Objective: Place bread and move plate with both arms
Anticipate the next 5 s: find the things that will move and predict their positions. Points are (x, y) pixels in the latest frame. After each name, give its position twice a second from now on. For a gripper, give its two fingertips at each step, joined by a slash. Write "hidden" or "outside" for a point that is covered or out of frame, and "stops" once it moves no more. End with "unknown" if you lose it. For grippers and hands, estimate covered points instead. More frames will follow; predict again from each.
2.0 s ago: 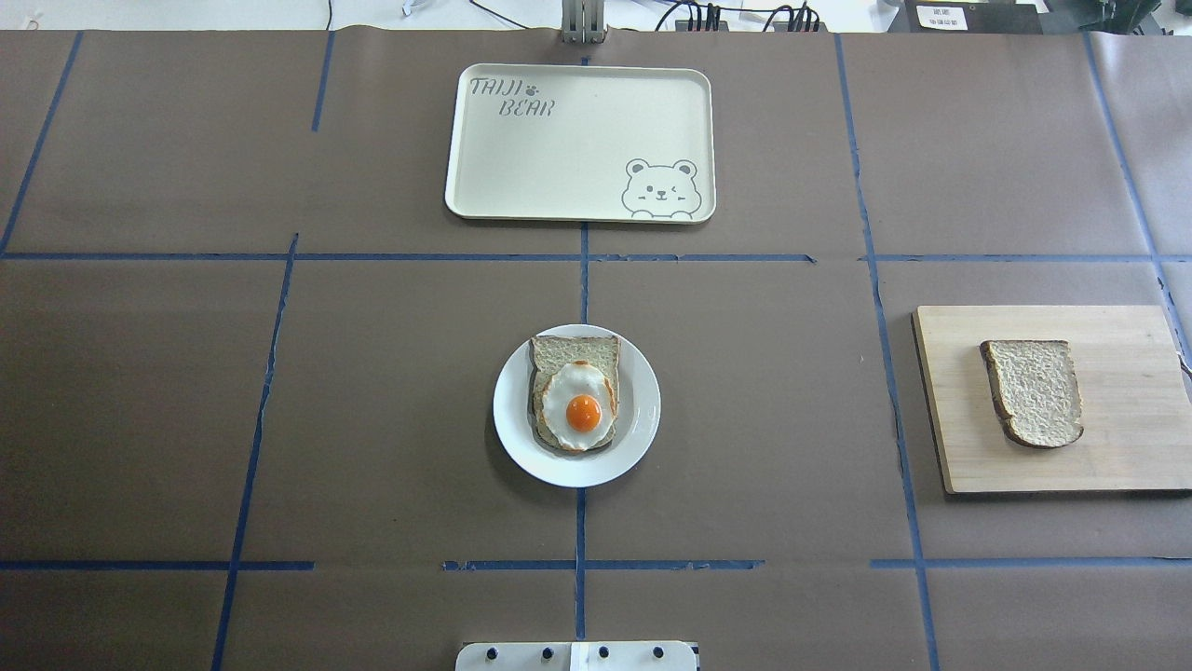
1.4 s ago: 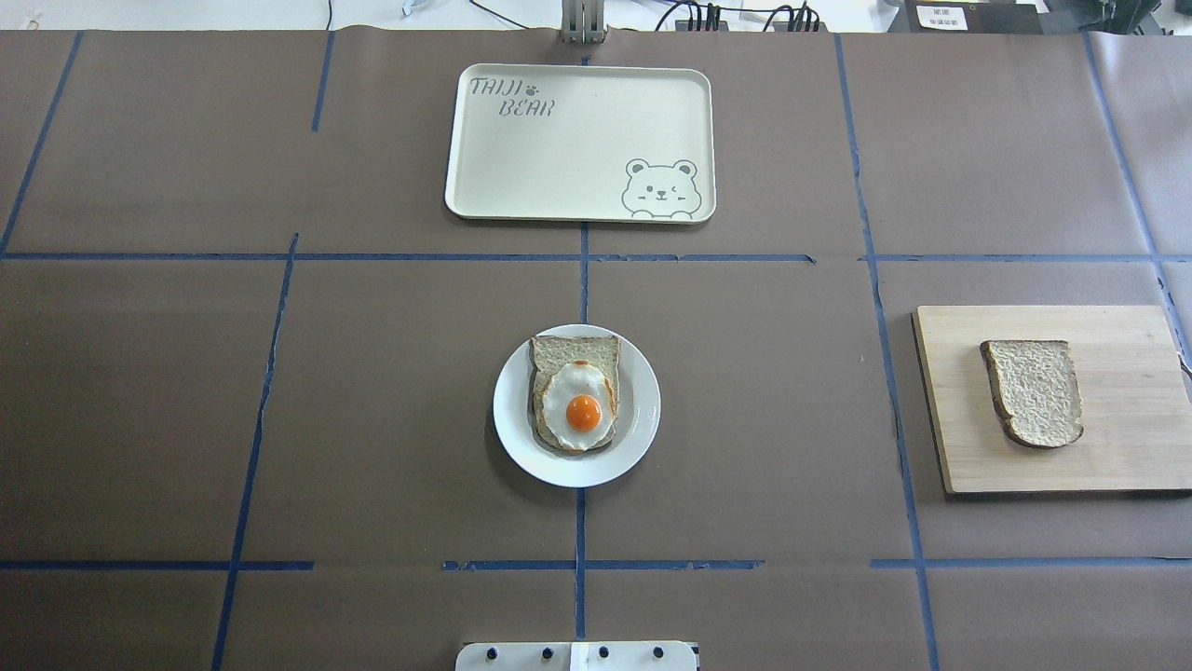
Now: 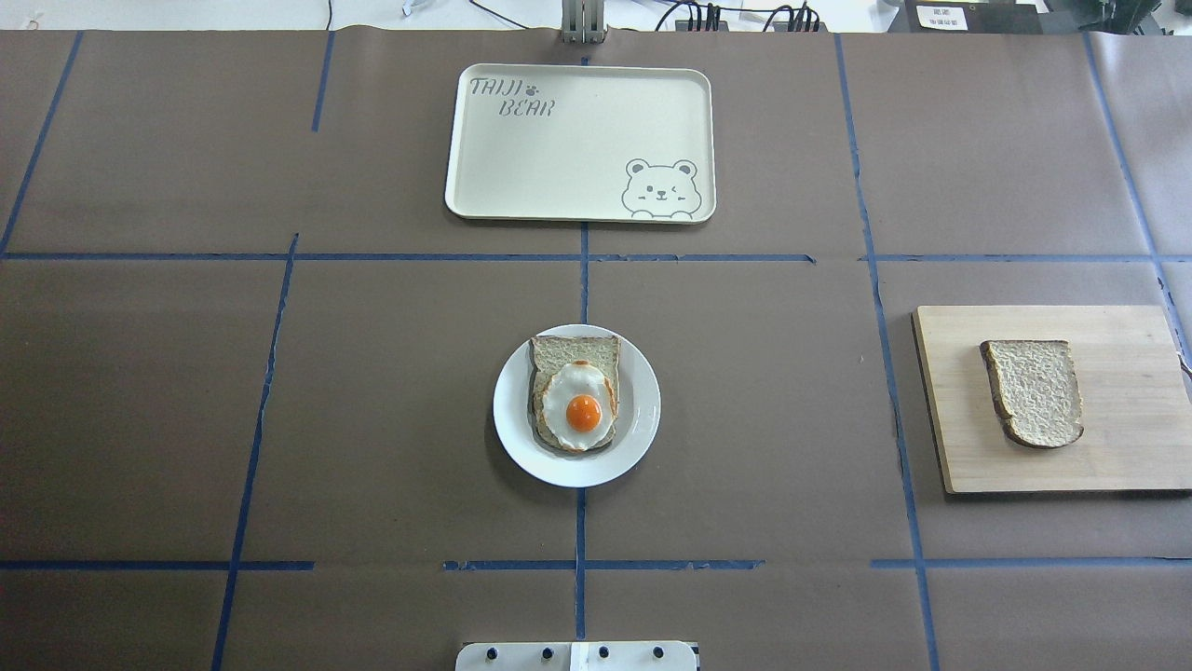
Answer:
plain bread slice: (1034, 391) (1034, 391) (1034, 391) (1034, 391) (1034, 391) (1034, 391) (1030, 390) (1020, 391) (982, 381) (864, 347) (685, 345)
robot's right gripper: outside outside (1094, 380)/(1156, 384) (1063, 383)/(1120, 386) (1057, 383)/(1105, 386) (1056, 389)/(1096, 391) (1064, 390)/(1078, 390) (1057, 388)/(1059, 388) (1031, 385)/(1033, 385) (921, 324)/(922, 325) (714, 344)/(716, 345)

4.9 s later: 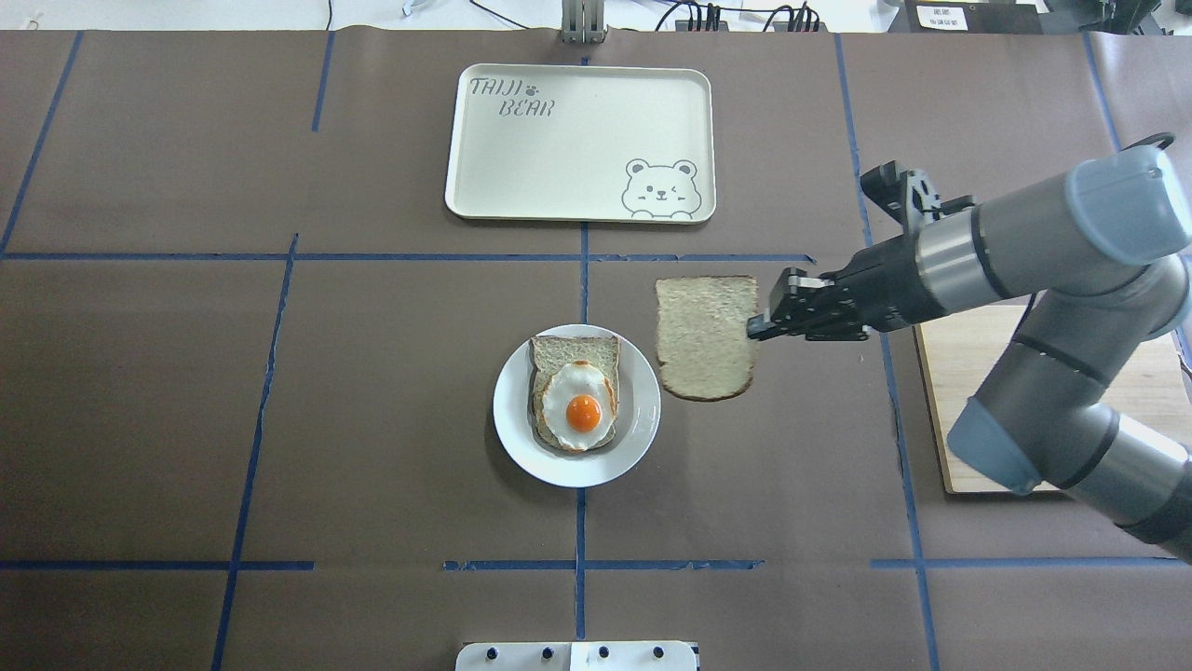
plain bread slice: (706, 337) (588, 379) (572, 386) stops
robot's left gripper: outside outside outside outside outside outside outside outside (139, 323)/(196, 298) (338, 356)/(390, 326) (437, 361)/(470, 330)
robot's right gripper: (749, 333)/(750, 334) (614, 378)/(616, 378) (611, 380)/(613, 380) (616, 379)/(617, 379) (612, 382)/(614, 382) (610, 384)/(613, 384) (603, 371)/(648, 377) (723, 332)/(778, 347) (874, 307)/(927, 325) (996, 313)/(1050, 326) (1020, 317)/(1075, 328)

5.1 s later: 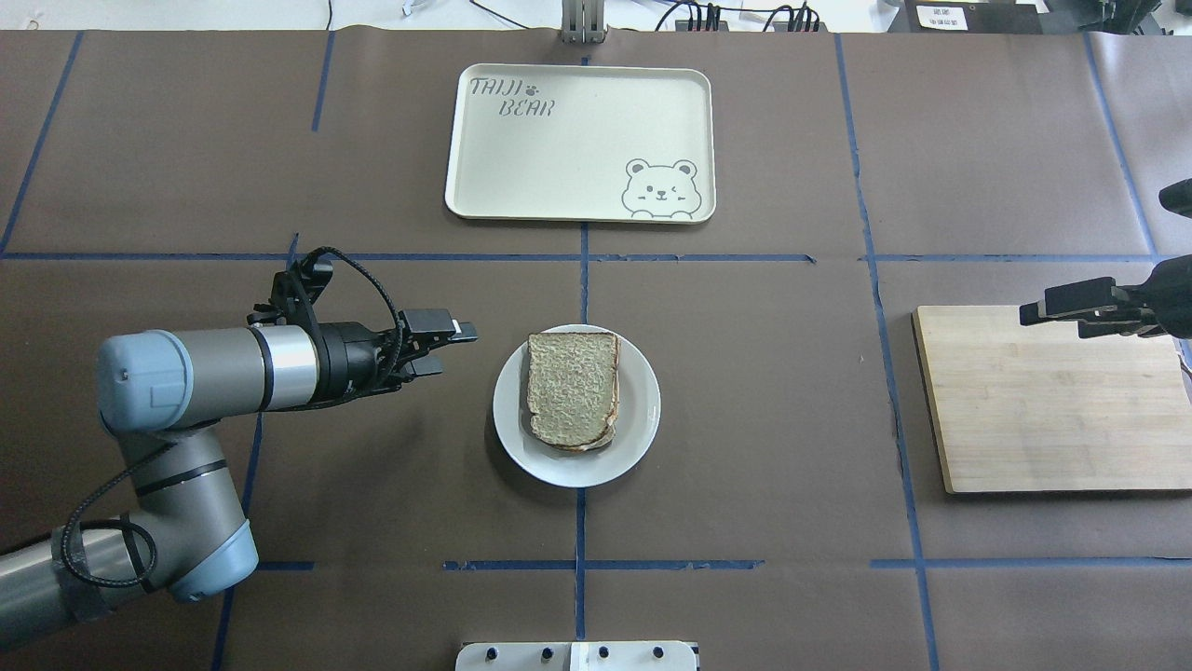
plain bread slice: (572, 388) (572, 388) (572, 388) (572, 388) (572, 388) (575, 387) (584, 374) (577, 290) (581, 205) (574, 163) (567, 125)
white plate with egg toast: (577, 404) (577, 404) (577, 404) (577, 404) (577, 404) (580, 404) (592, 396) (586, 314) (593, 228) (588, 184) (582, 144)
robot's left gripper: (441, 362)/(472, 331) (466, 382)/(487, 354) (485, 402)/(502, 380) (500, 416)/(515, 399) (514, 420)/(525, 408) (522, 423)/(528, 417) (537, 415)/(538, 413) (537, 341)/(538, 339) (545, 253)/(546, 251) (566, 183)/(567, 180) (545, 172)/(546, 169)
robot's right gripper: (1021, 317)/(1076, 329) (1023, 319)/(1078, 330) (1025, 321)/(1080, 333) (1025, 322)/(1081, 334) (1027, 324)/(1082, 336) (1028, 325)/(1083, 336) (1028, 325)/(1083, 337) (1029, 326)/(1085, 338) (1036, 331)/(1092, 343) stops

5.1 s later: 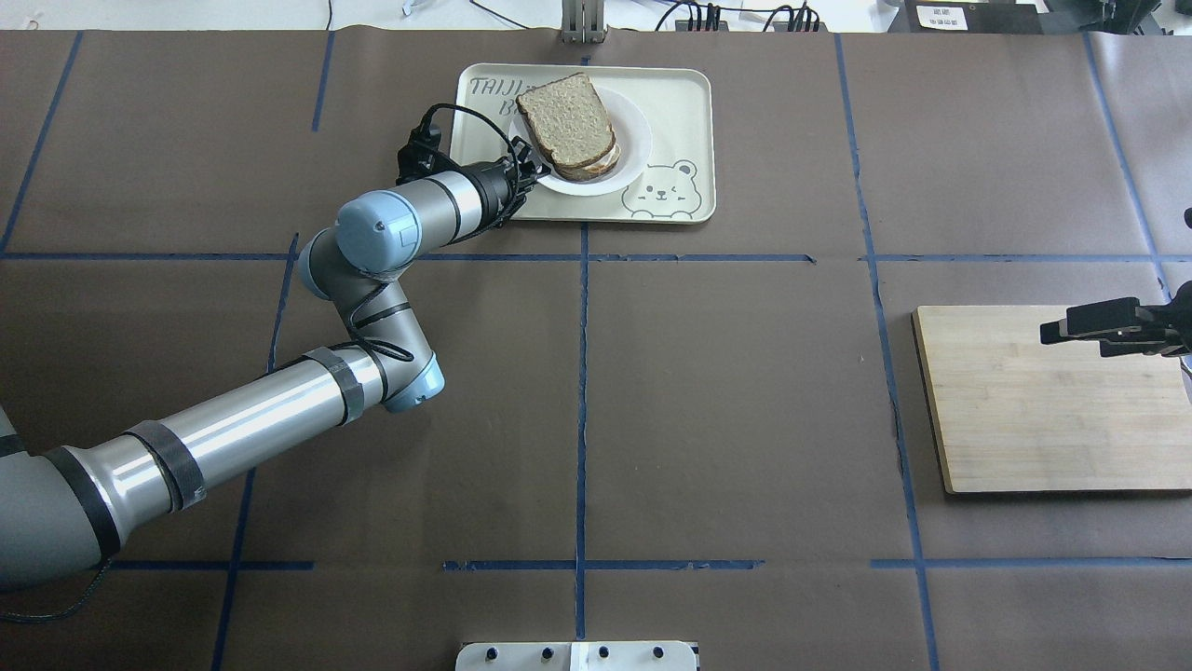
robot's left gripper: (545, 172)/(546, 169) (535, 173)/(542, 155) (485, 174)/(494, 152) (390, 148)/(401, 125) (165, 128)/(186, 109) outside outside outside outside stops
robot's right gripper: (1042, 335)/(1098, 347) (1042, 336)/(1099, 348) (1043, 336)/(1100, 349) (1062, 333)/(1119, 343) (1125, 333)/(1184, 336) outside outside outside outside outside outside

